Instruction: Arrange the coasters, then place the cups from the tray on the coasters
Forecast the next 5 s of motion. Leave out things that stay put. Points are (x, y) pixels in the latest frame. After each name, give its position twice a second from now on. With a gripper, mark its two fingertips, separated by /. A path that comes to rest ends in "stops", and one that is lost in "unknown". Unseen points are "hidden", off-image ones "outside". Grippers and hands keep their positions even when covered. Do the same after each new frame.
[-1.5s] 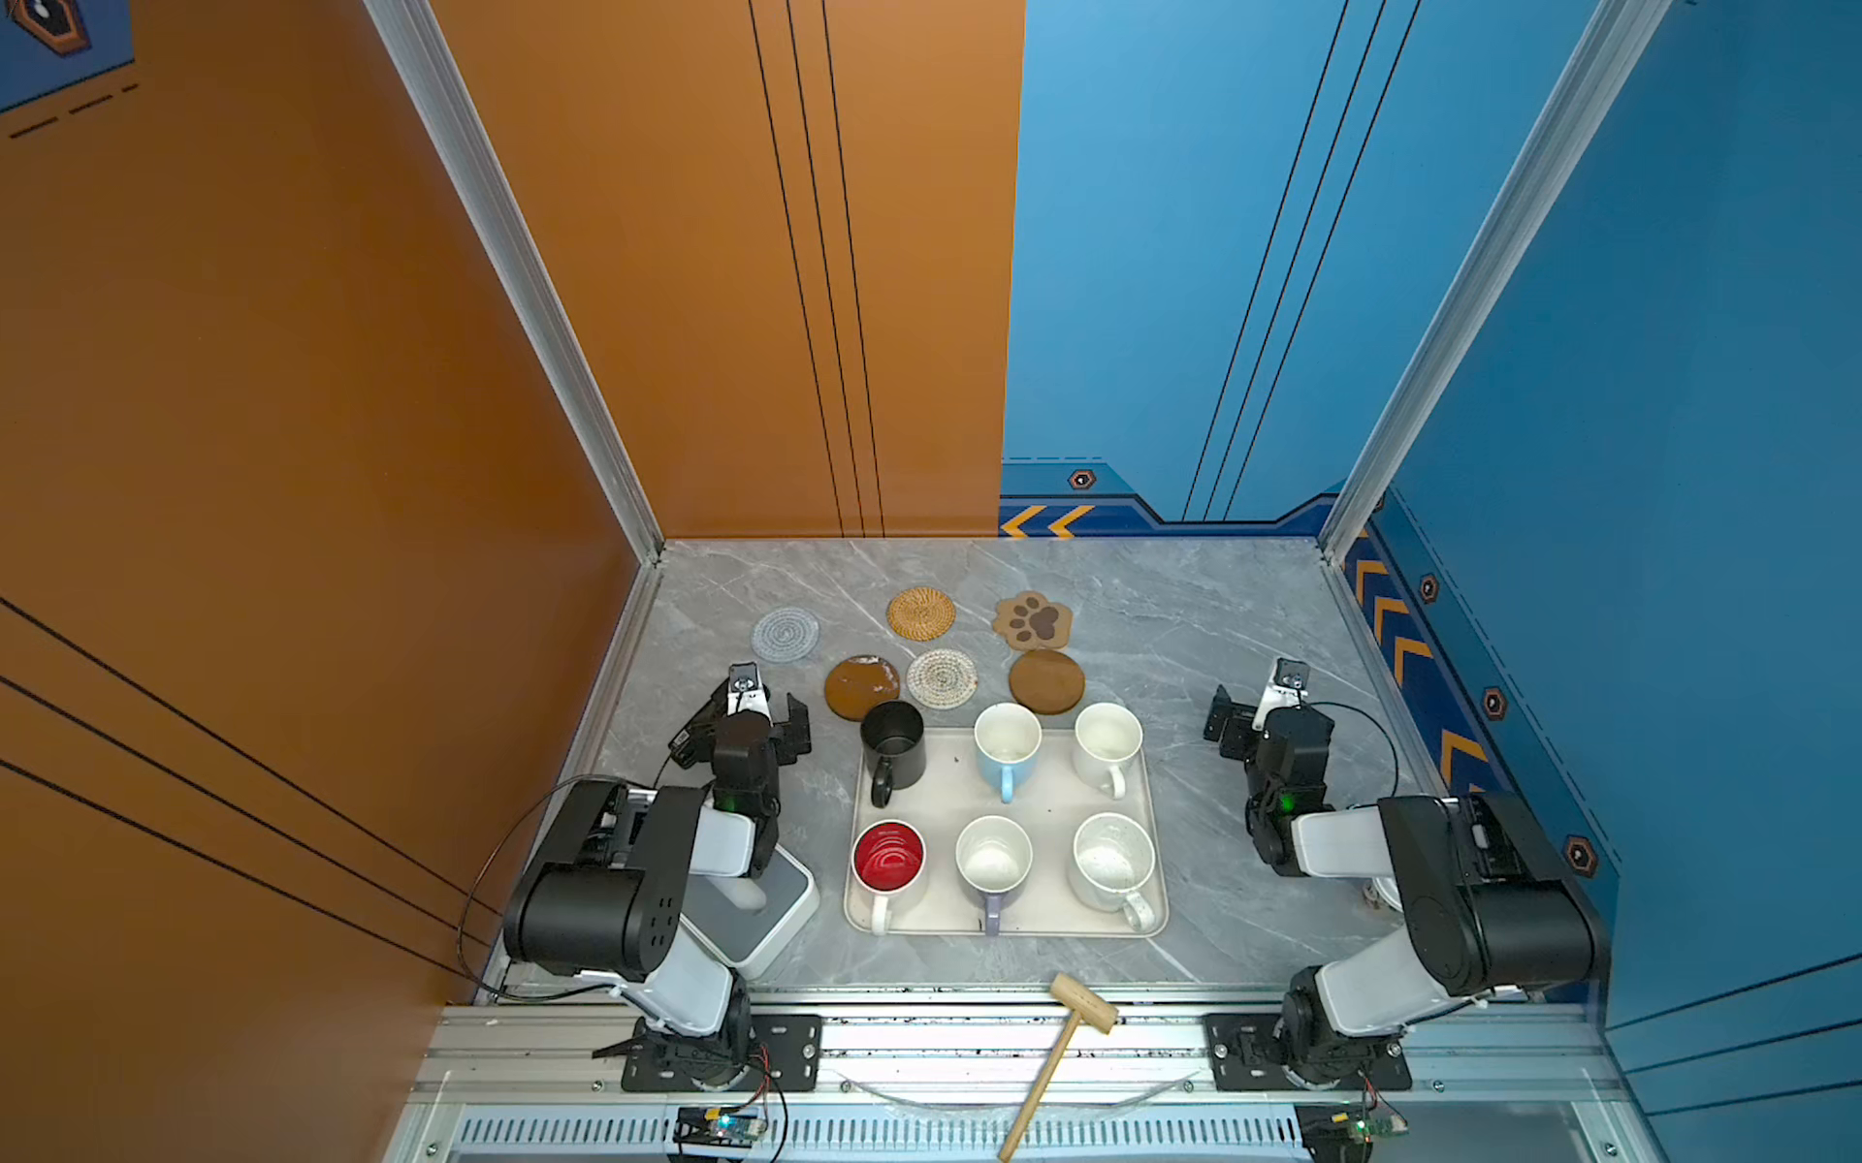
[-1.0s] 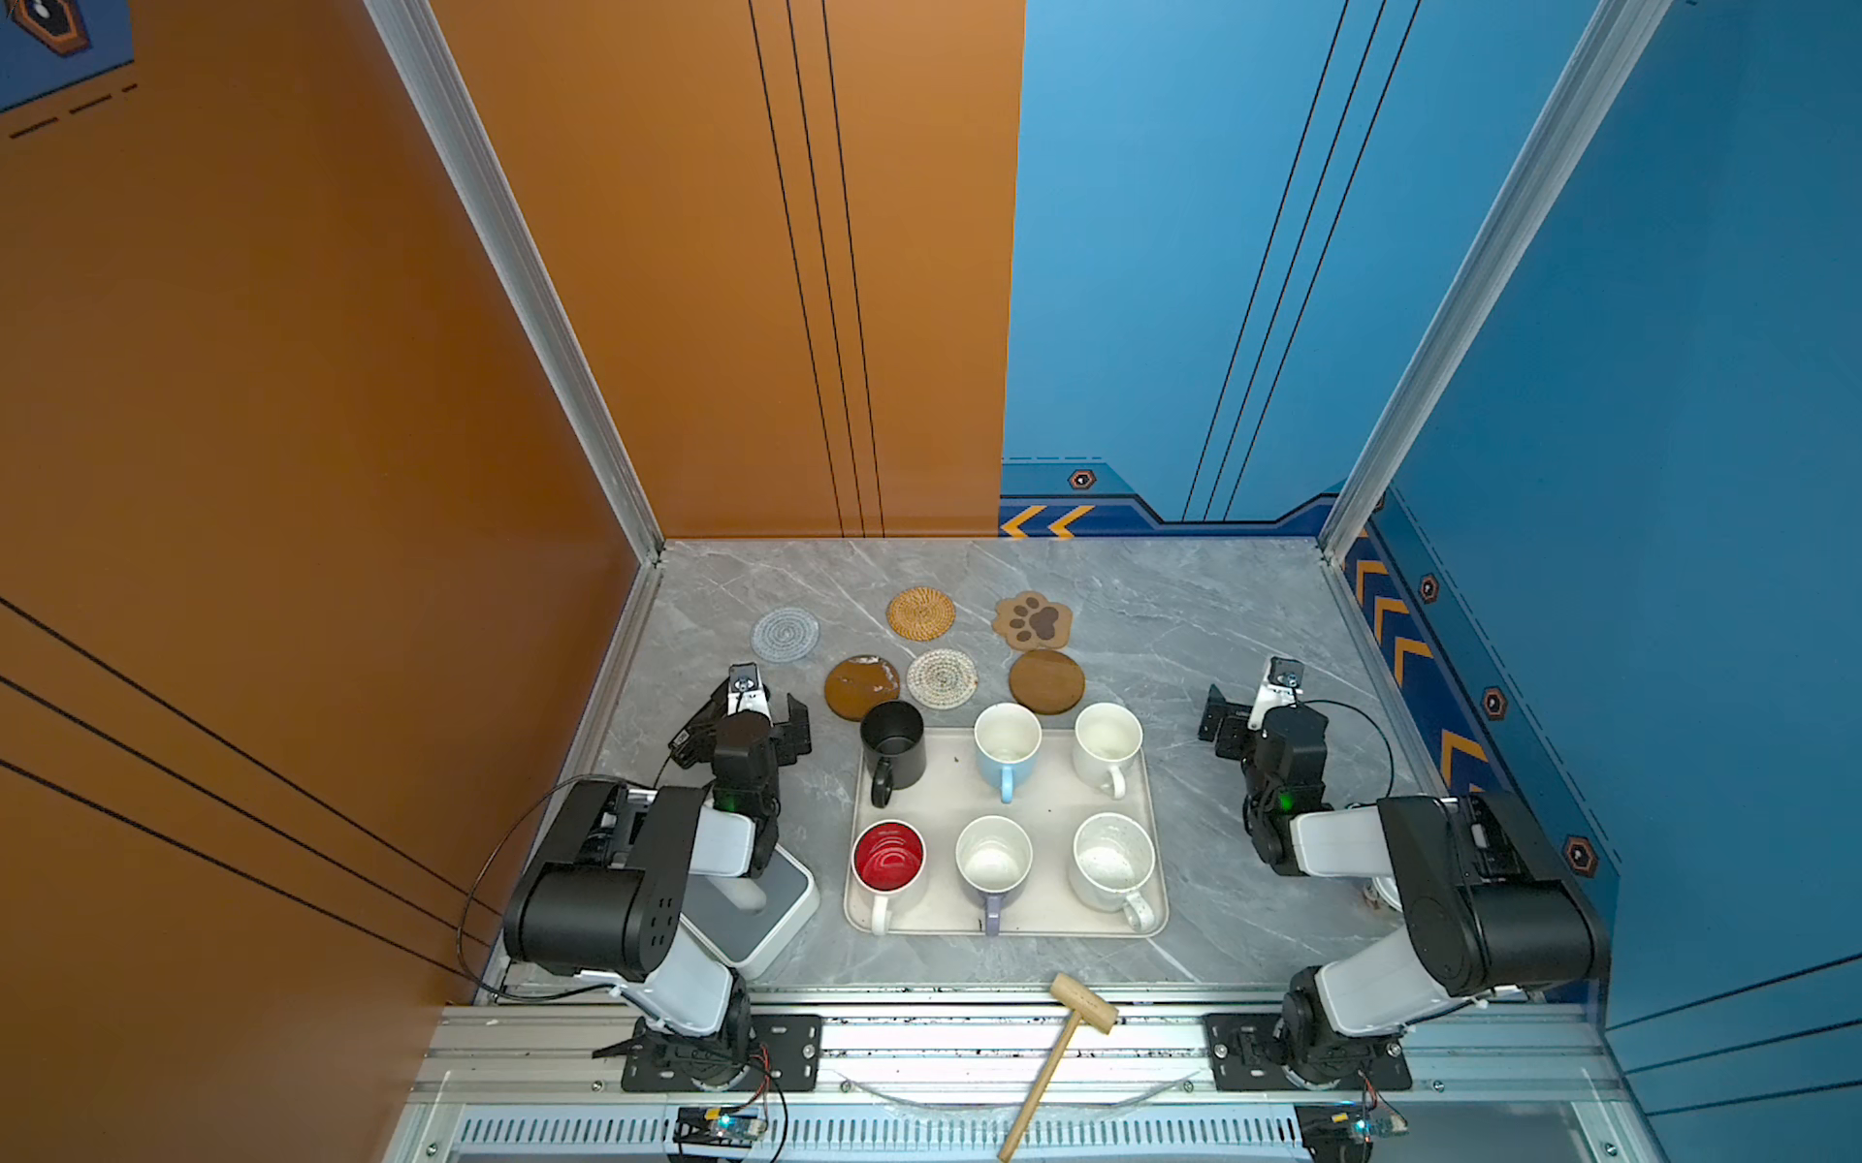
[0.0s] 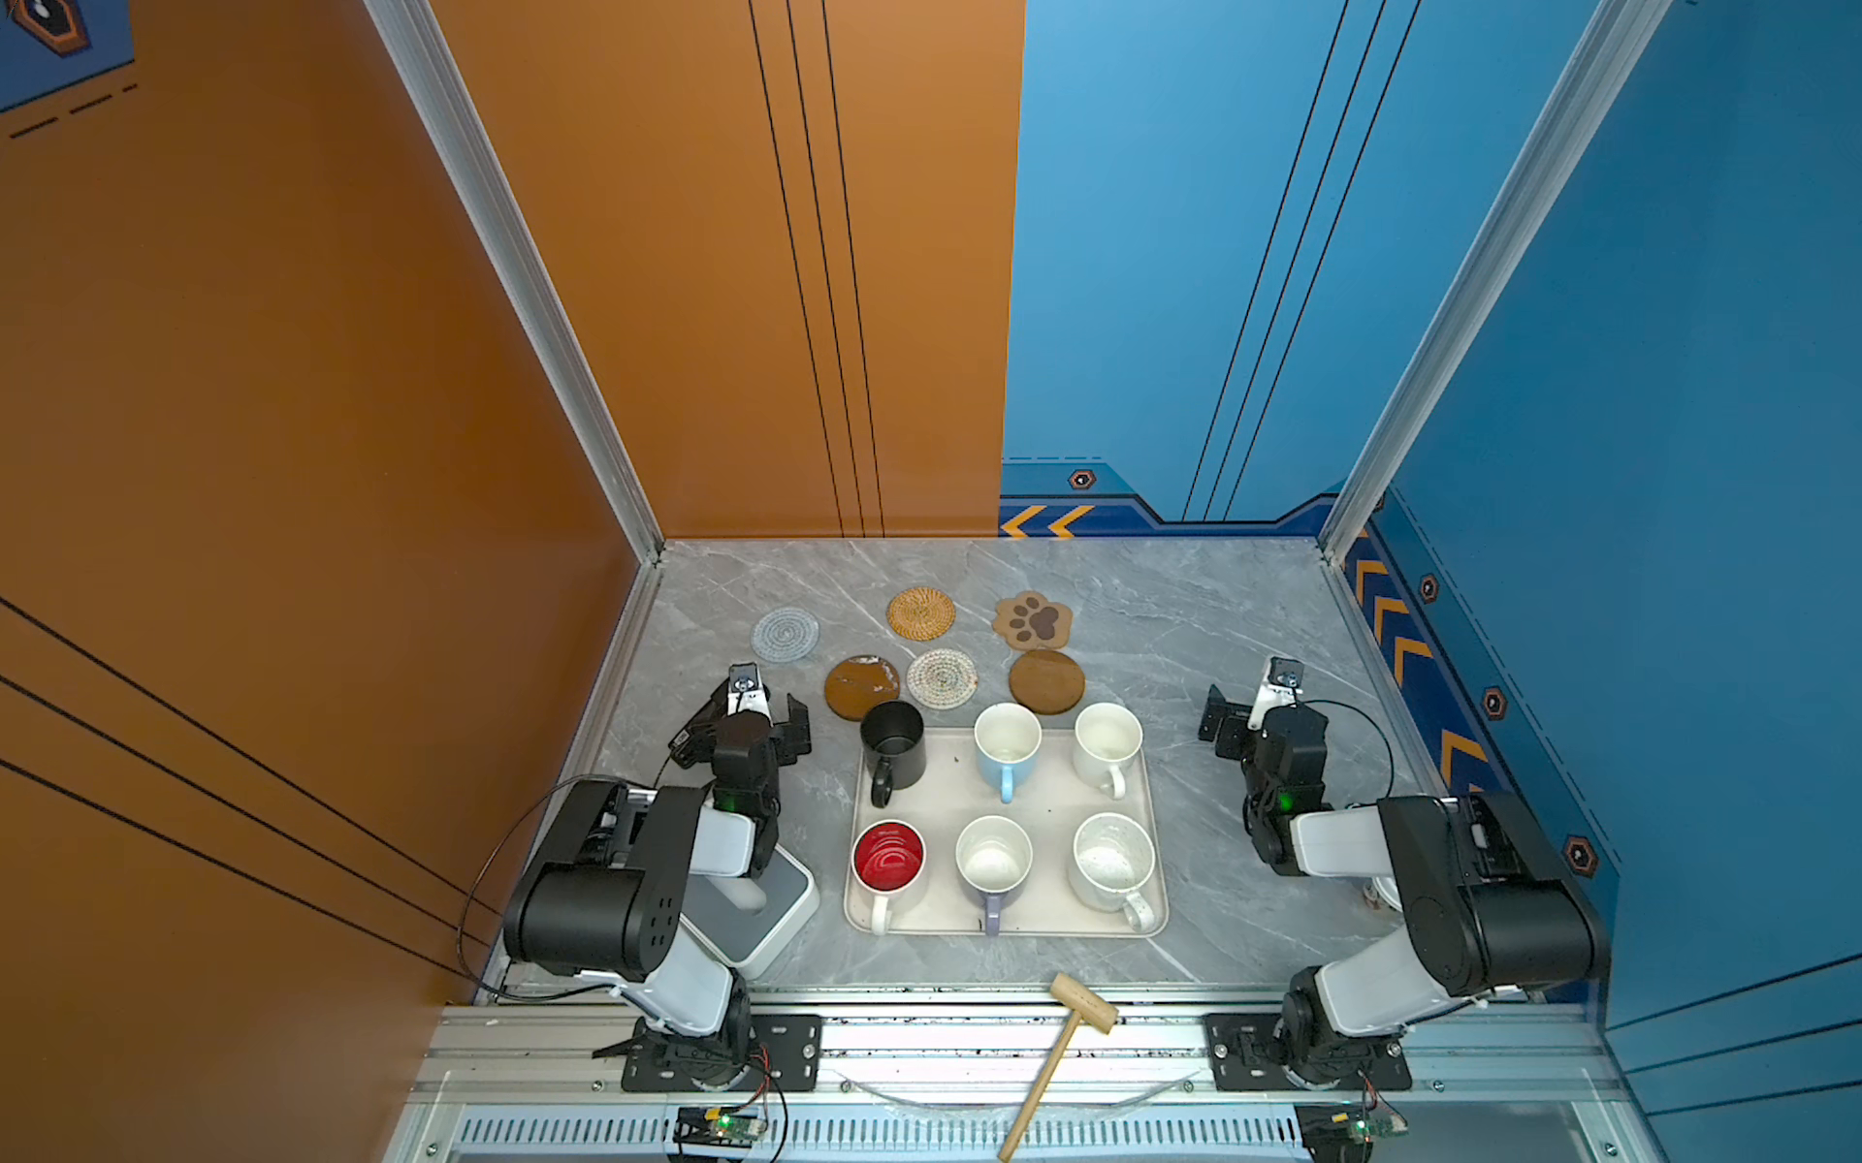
robot's left gripper: (717, 707)/(787, 699) (706, 678)/(784, 668) (746, 664)/(816, 657) (845, 699)/(900, 699) (854, 717)/(912, 720) stops
robot's right gripper: (1216, 691)/(1289, 703) (1238, 640)/(1315, 654) (1169, 596)/(1223, 597) (1045, 613)/(1091, 605) (1011, 598)/(1056, 591) (990, 614)/(1036, 607) (987, 613)/(1033, 604) (1009, 615)/(1050, 613) (1040, 627)/(1084, 619) (1048, 626)/(1066, 621) (1070, 624)/(1087, 620)

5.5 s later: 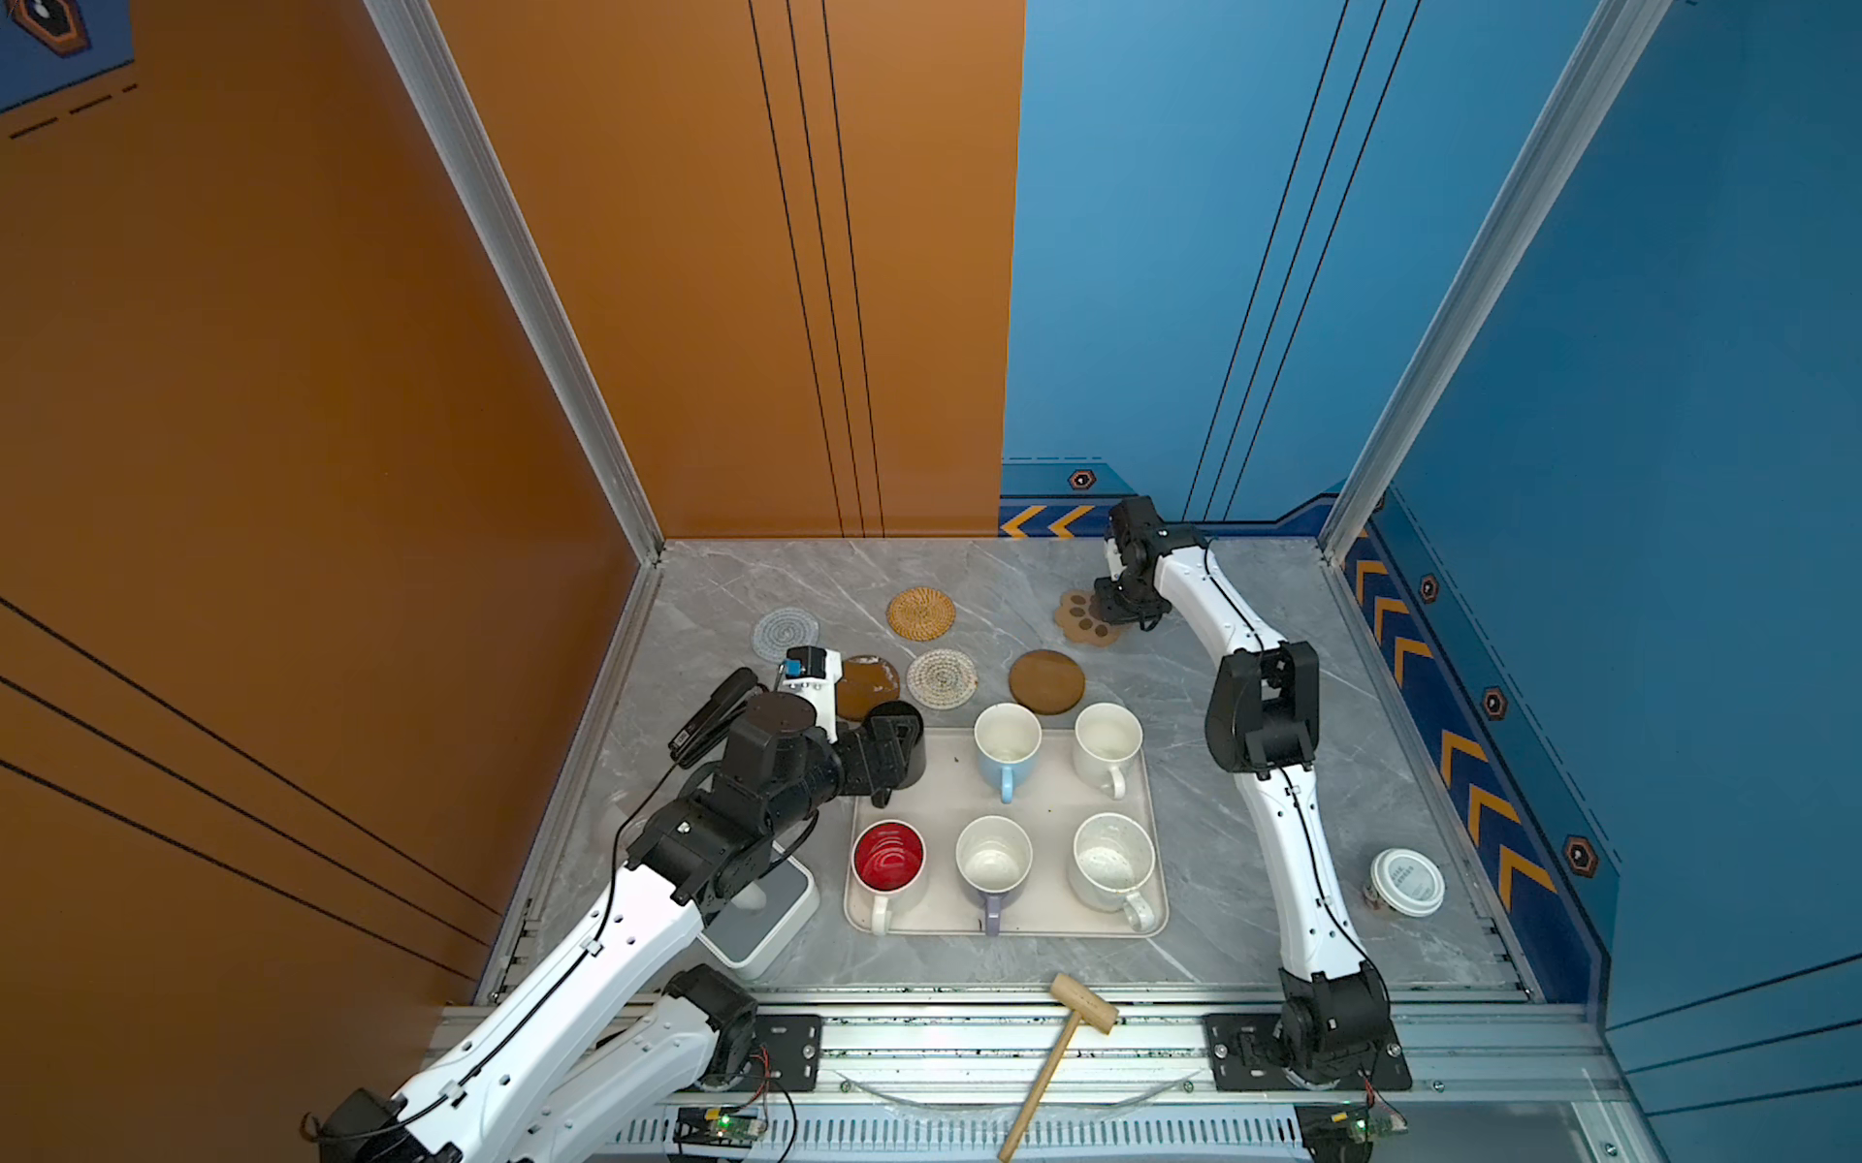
paw-shaped cork coaster: (1091, 619) (1130, 634) (1158, 660) (1171, 668) stops
robot's right gripper: (1113, 618)/(1127, 616) (1151, 637)/(1164, 636) (1183, 666)/(1194, 666) (1196, 676)/(1207, 676) (1210, 678)/(1219, 678) (1217, 666)/(1218, 666) (1122, 655)/(1123, 655) (1119, 657)/(1120, 657) (1131, 660)/(1131, 660) stops

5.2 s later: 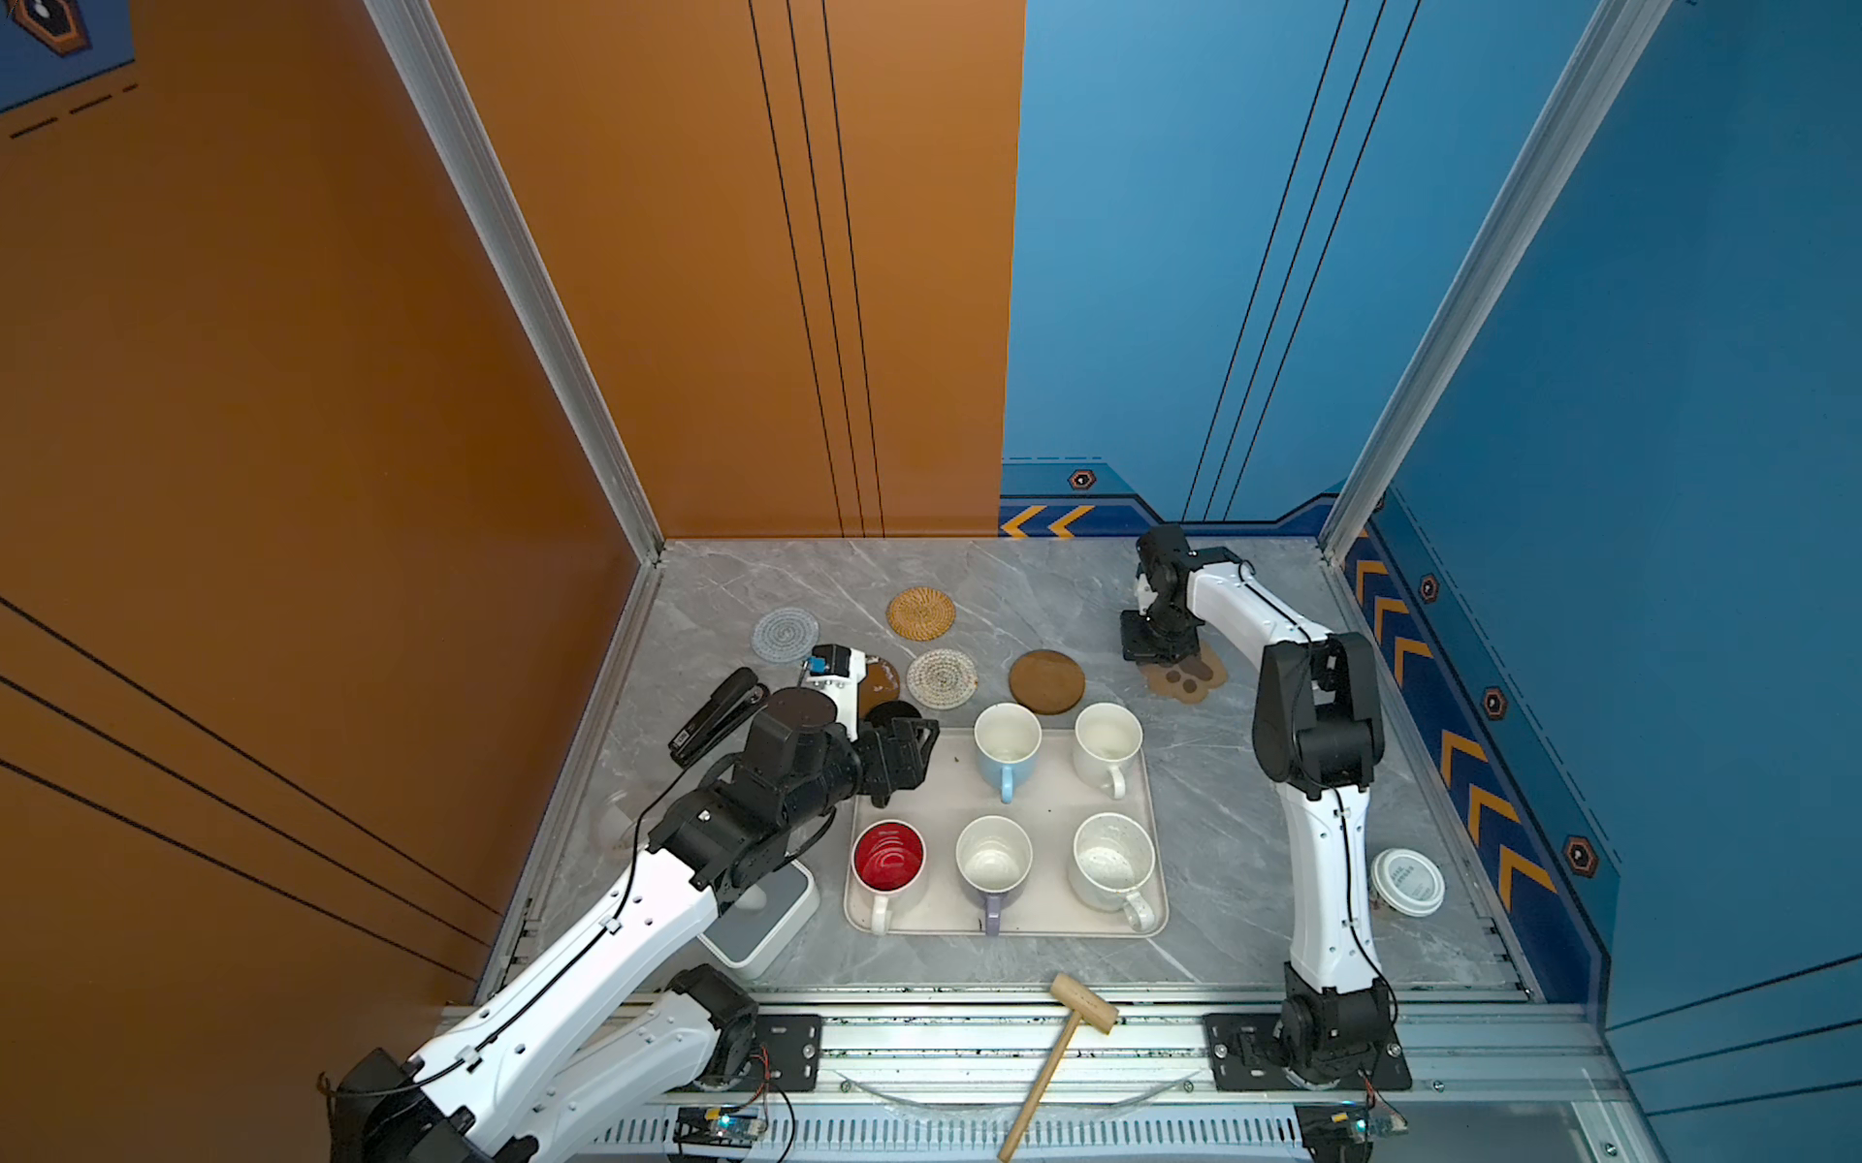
round brown wooden coaster: (1047, 680) (1047, 680) (1047, 680) (1047, 680) (1051, 680) (1070, 677) (1087, 674) (1100, 671) stops
robot's left gripper: (875, 729)/(937, 729) (874, 729)/(937, 728) (868, 727)/(931, 726) (866, 737)/(929, 735) (863, 739)/(926, 737) (863, 738)/(926, 736) (863, 739)/(926, 737) (867, 736)/(930, 733) (880, 708)/(941, 706) (916, 595)/(971, 596) (941, 619)/(958, 621)
robot's right gripper: (1140, 660)/(1141, 660) (1064, 629)/(1065, 629) (995, 670)/(996, 670) (984, 682)/(984, 682) (999, 687)/(1000, 687) (1025, 675)/(1026, 675) (1042, 673)/(1043, 673) (1058, 671)/(1059, 671) (1062, 661)/(1063, 661) (1057, 613)/(1058, 613) (1065, 624)/(1066, 624)

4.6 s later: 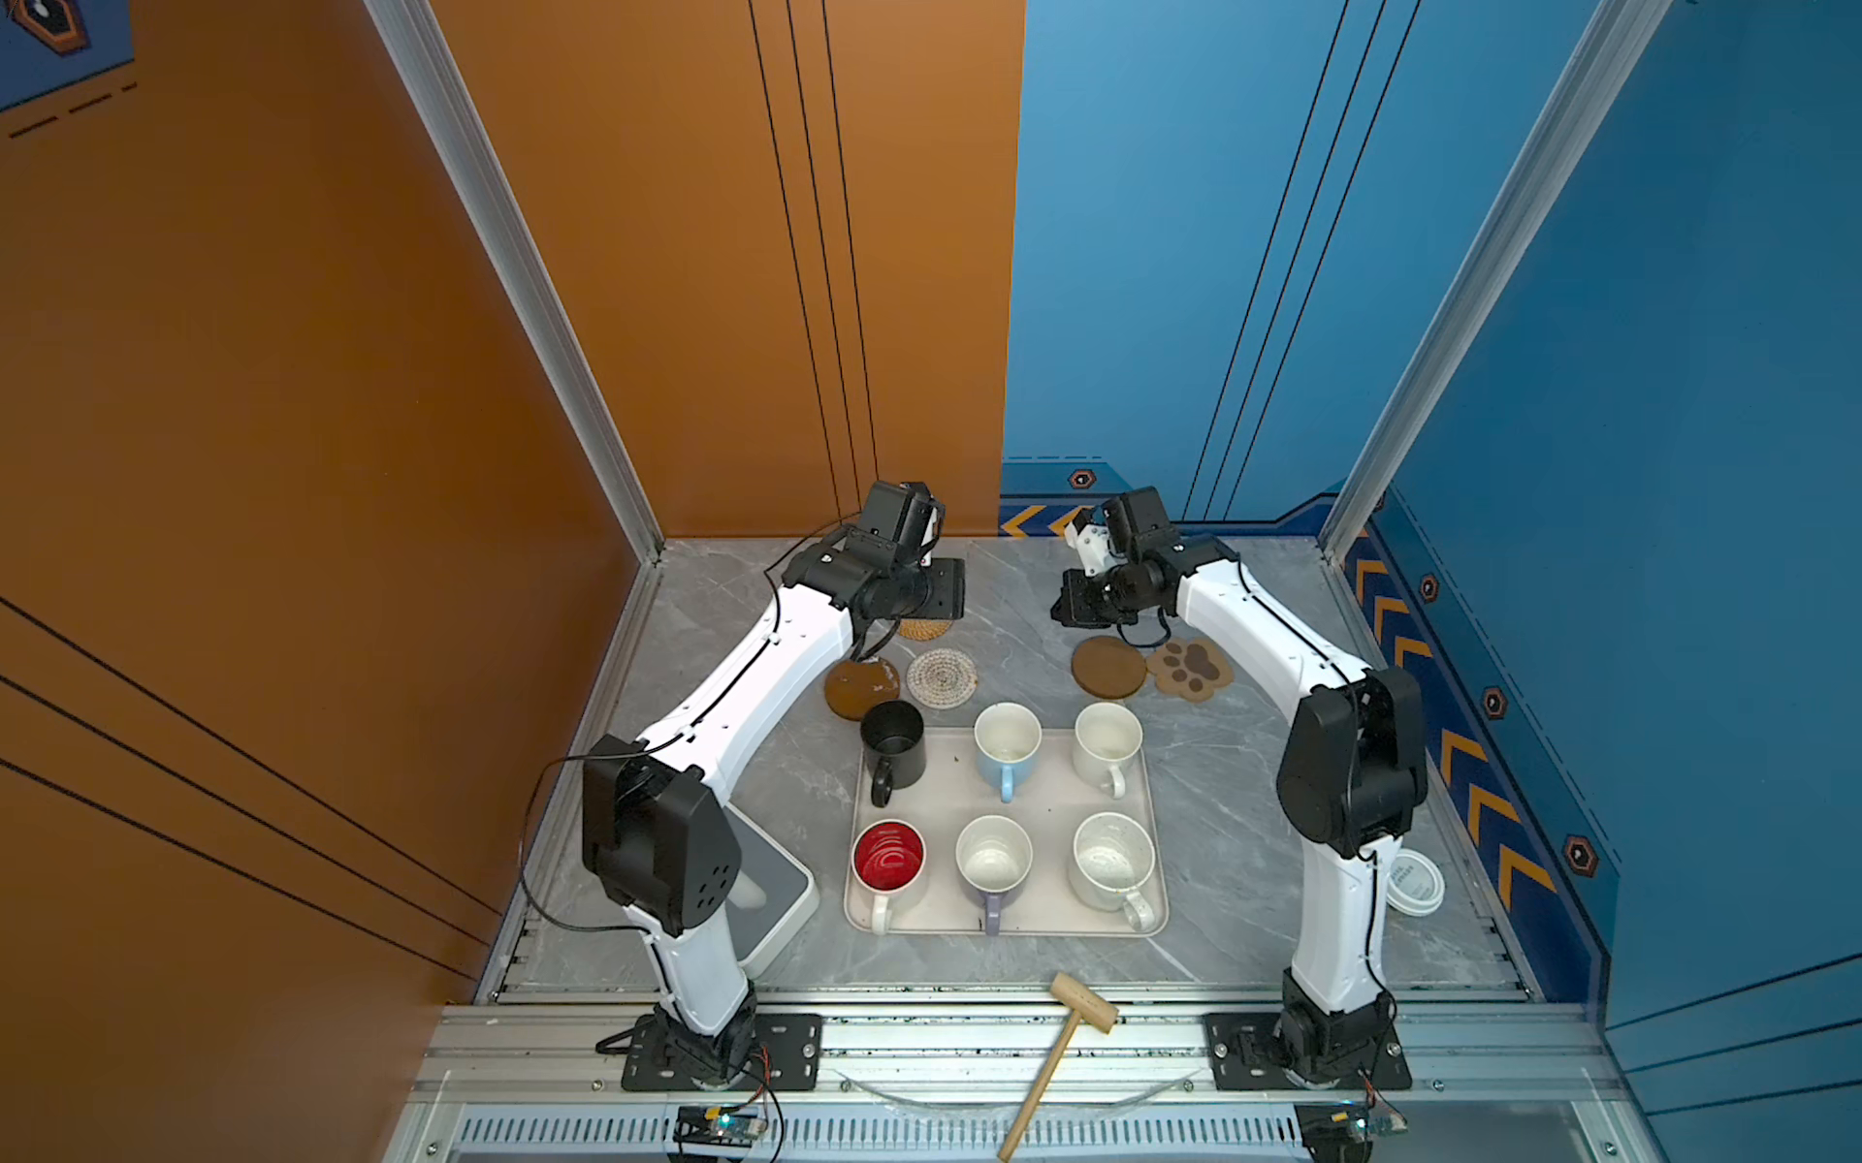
white woven coaster: (940, 677) (940, 677) (940, 677) (942, 677) (981, 677) (1014, 675) (1028, 675) stops
robot's left gripper: (917, 589)/(965, 590) (944, 636)/(952, 637) (947, 665)/(948, 665) (946, 675)/(946, 675) (985, 674)/(986, 674) (1020, 673)/(1021, 673) (1037, 673)/(1037, 673) stops
robot's right gripper: (1054, 614)/(1055, 614) (1072, 628)/(1073, 628) (1079, 638)/(1080, 639) (1079, 641)/(1080, 641) (1091, 638)/(1092, 638) (1108, 643)/(1109, 643) (1111, 643)/(1111, 643) stops

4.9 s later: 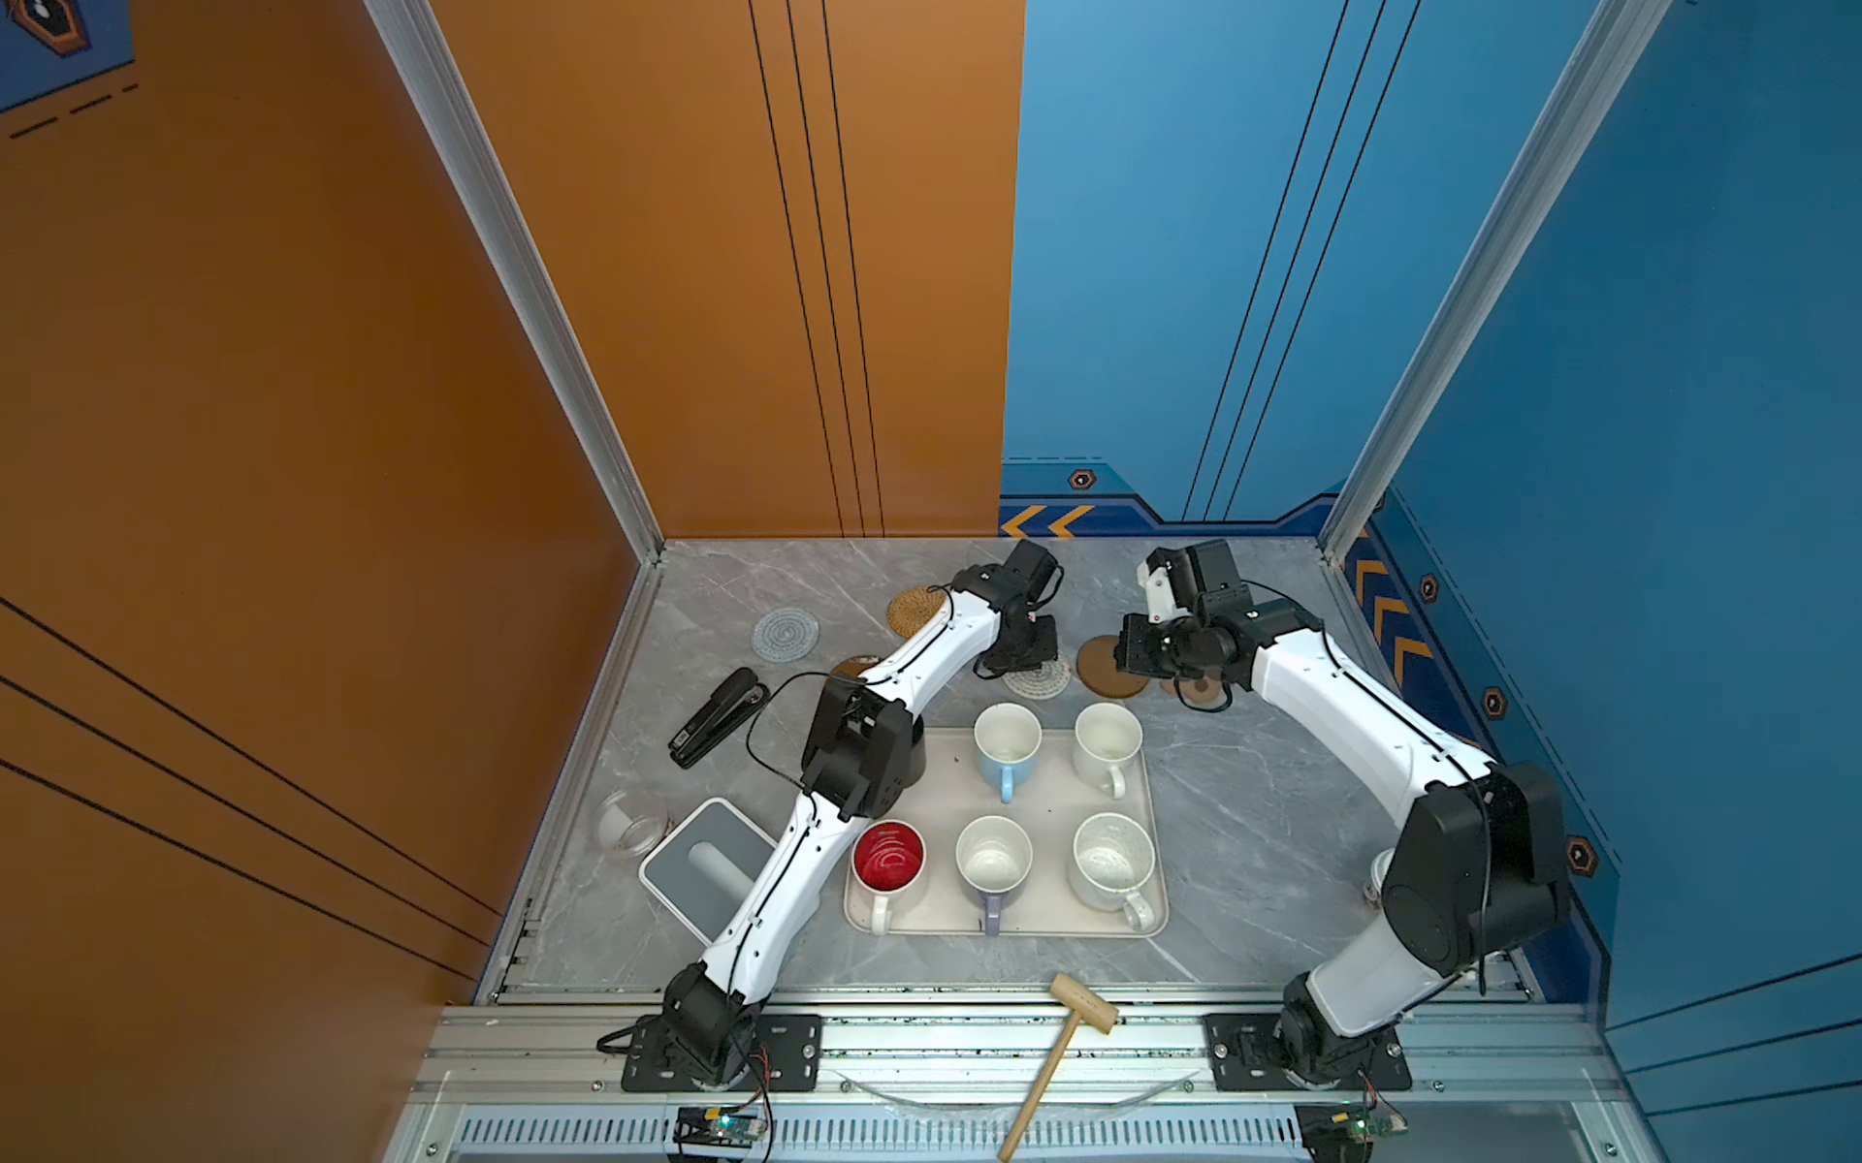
tan wicker coaster: (919, 613) (919, 613) (919, 613) (919, 613) (919, 613) (921, 615) (927, 619) (939, 631) (954, 650) (957, 662) (959, 669)
robot's left gripper: (1038, 664)/(1040, 663) (1024, 628)/(1025, 628) (936, 586)/(937, 586) (925, 602)/(926, 602) (920, 611)/(921, 611) (918, 619)/(919, 618) (923, 622)/(924, 622) (939, 638)/(939, 638) (952, 656)/(953, 656) (957, 670)/(957, 670) (956, 674)/(957, 673)
robot's right gripper: (1119, 653)/(1120, 653) (1119, 657)/(1120, 658) (1109, 664)/(1110, 664) (1105, 666)/(1106, 666) (1101, 667)/(1102, 667) (1101, 668)/(1101, 668) (1098, 669)/(1098, 669) stops

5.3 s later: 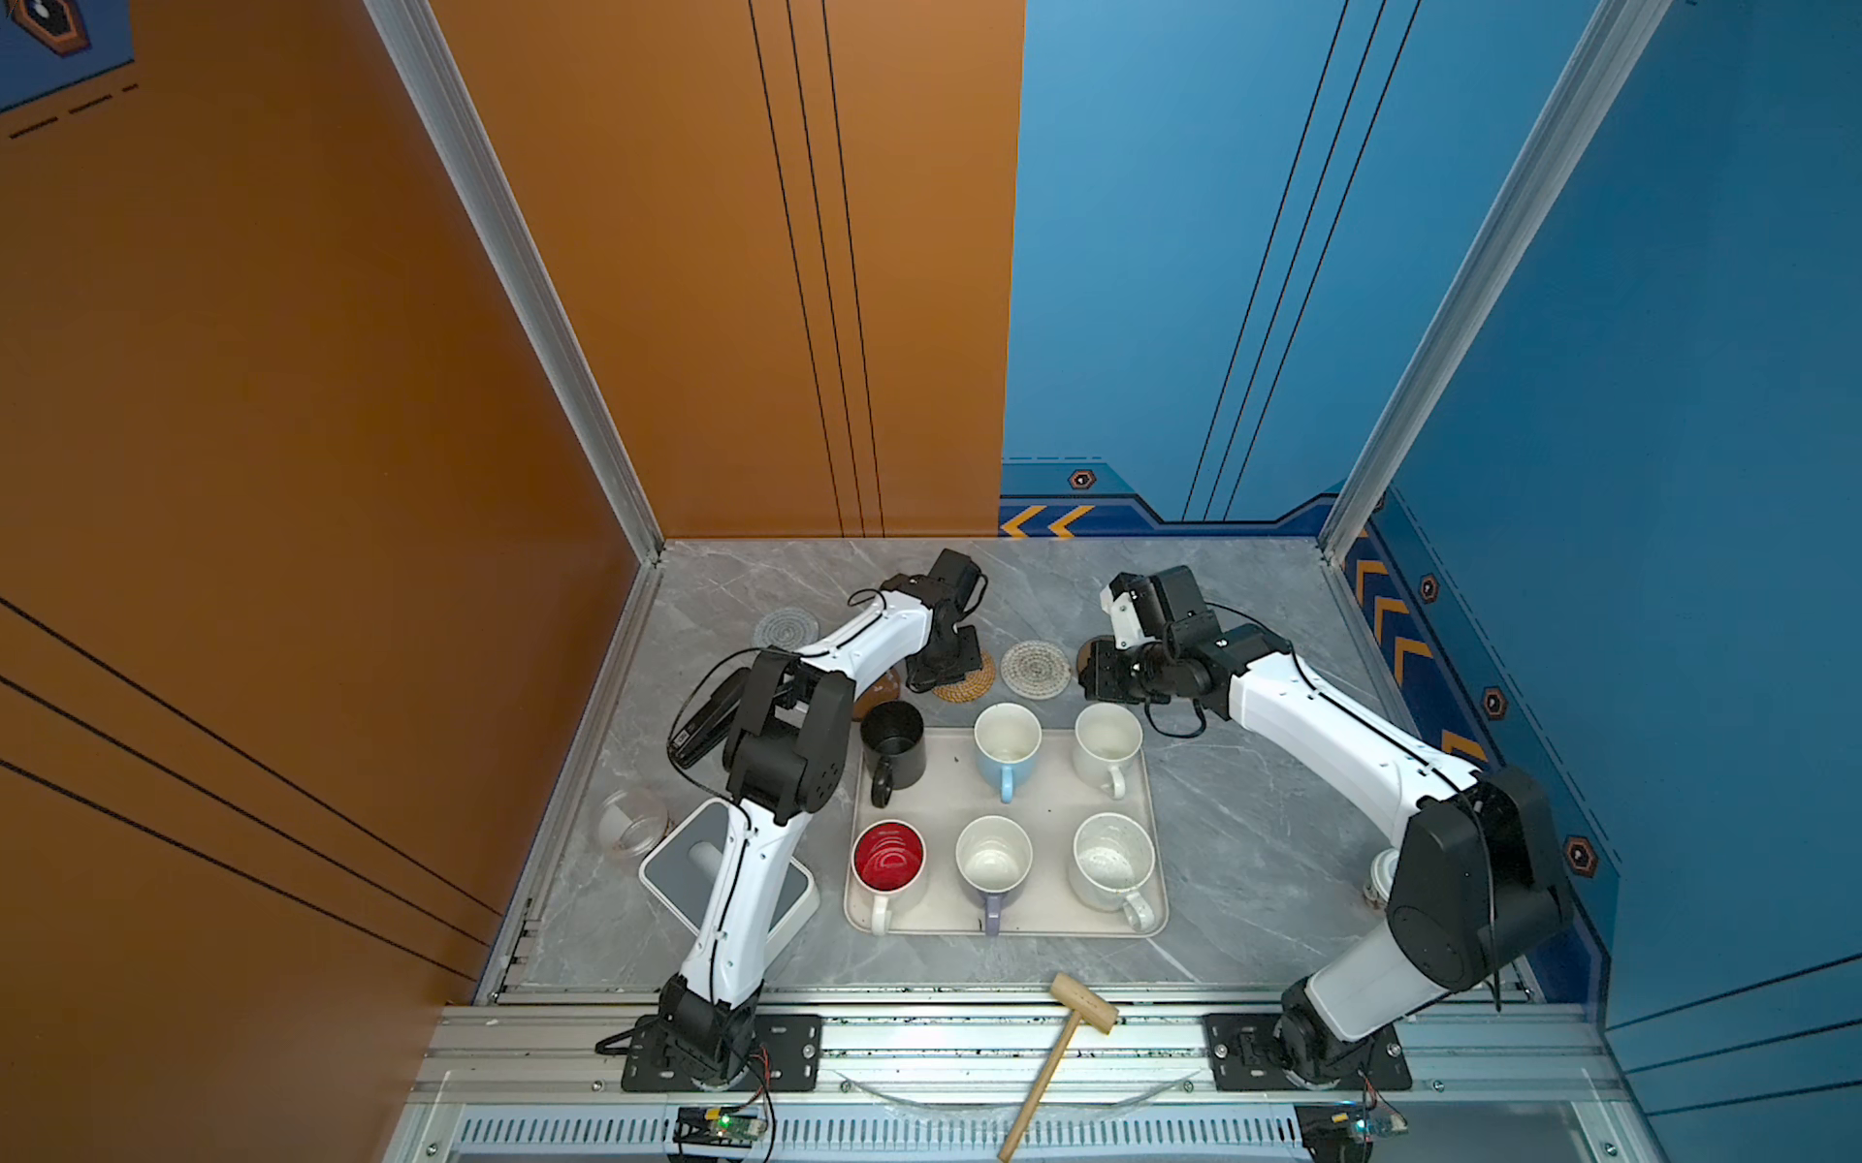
robot's left gripper: (958, 679)/(958, 679) (956, 679)/(957, 679) (955, 668)/(956, 667) (870, 653)/(873, 652) (818, 724)/(821, 722) (824, 742)/(825, 741) (842, 719)/(842, 719) (844, 714)/(844, 714) (843, 708)/(843, 708) (850, 699)/(851, 698) (862, 691)/(863, 690)

